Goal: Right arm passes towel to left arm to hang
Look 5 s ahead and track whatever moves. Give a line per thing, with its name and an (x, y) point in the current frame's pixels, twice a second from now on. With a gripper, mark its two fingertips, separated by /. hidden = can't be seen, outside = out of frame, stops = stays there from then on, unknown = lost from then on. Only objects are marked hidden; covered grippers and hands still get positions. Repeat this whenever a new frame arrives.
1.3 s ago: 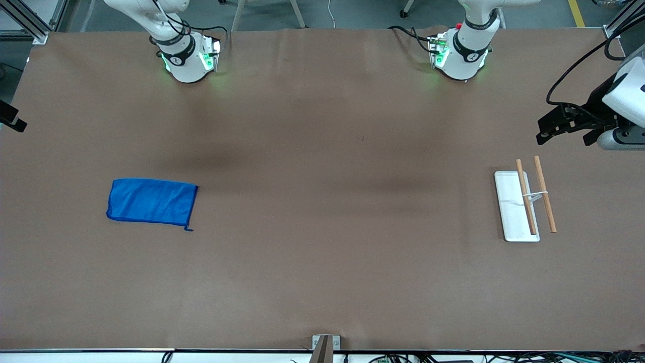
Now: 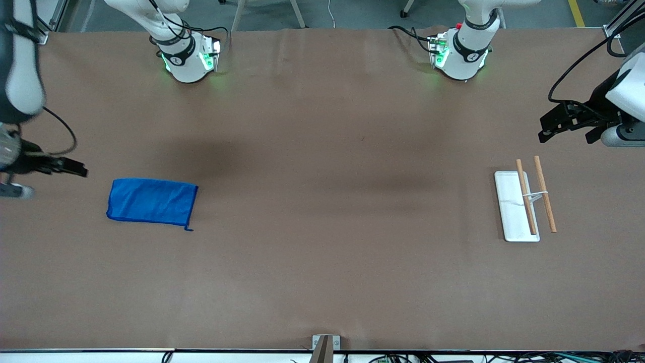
blue towel: (152, 202) (152, 202) (152, 202) (152, 202) (153, 203) (153, 203) (139, 207) (182, 202) (248, 185) (298, 158) (343, 127)
robot's left gripper: (542, 139)/(585, 140) (541, 139)/(584, 140) (540, 139)/(583, 140) (539, 140)/(581, 141) (537, 142)/(579, 143) (535, 142)/(577, 143) (522, 140)/(564, 143) (494, 133)/(531, 139) (460, 124)/(489, 136) (423, 116)/(439, 127) (405, 123)/(409, 133)
robot's right gripper: (50, 169)/(83, 172) (96, 195)/(124, 194) (115, 199)/(141, 198) (123, 198)/(147, 198) (130, 199)/(142, 199) (130, 198)/(132, 198) (115, 204)/(117, 203) (165, 197)/(167, 198) (240, 178)/(241, 178) (298, 157)/(299, 157) (344, 122)/(345, 122)

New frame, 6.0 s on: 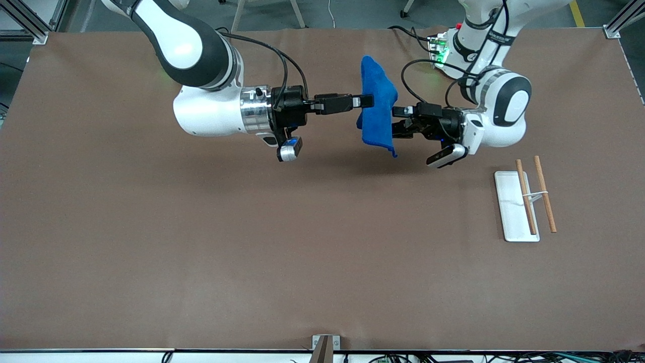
blue towel: (377, 106) (379, 103) (385, 105) (385, 106) (416, 122) (450, 140) (483, 157) (518, 179) (544, 186) (548, 187) (542, 189)
robot's left gripper: (393, 112)/(377, 127) (398, 103)/(379, 120) (402, 110)/(398, 114) (405, 110)/(405, 110) (409, 107)/(408, 108) (448, 119)/(448, 120) (498, 142)/(498, 142) (536, 167)/(536, 167) (585, 168)/(585, 169) (589, 176)/(590, 176) (581, 186)/(582, 186)
robot's right gripper: (373, 100)/(373, 100) (376, 97)/(376, 97) (376, 97)/(376, 97) (373, 101)/(374, 102) (312, 148)/(324, 146) (200, 194)/(220, 195) (90, 201)/(120, 206) (16, 151)/(51, 161) outside/(25, 124) outside/(30, 126) outside/(31, 127)

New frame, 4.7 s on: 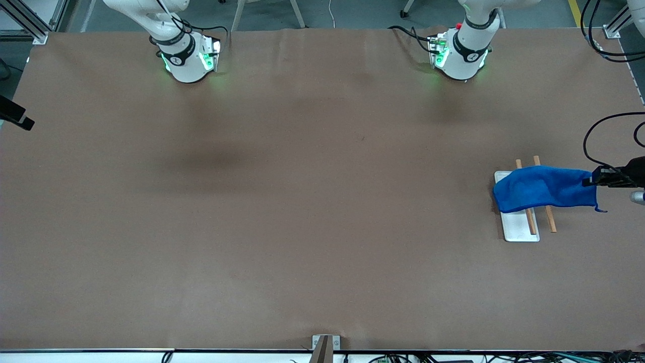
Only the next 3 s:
blue towel: (544, 189) (539, 189) (530, 189) (524, 190) stops
robot's left gripper: (584, 183)/(584, 183) (577, 187)/(583, 189) (592, 195)/(620, 204) (592, 191)/(629, 200) (564, 165)/(605, 175) (562, 137)/(608, 147) (570, 114)/(616, 121)

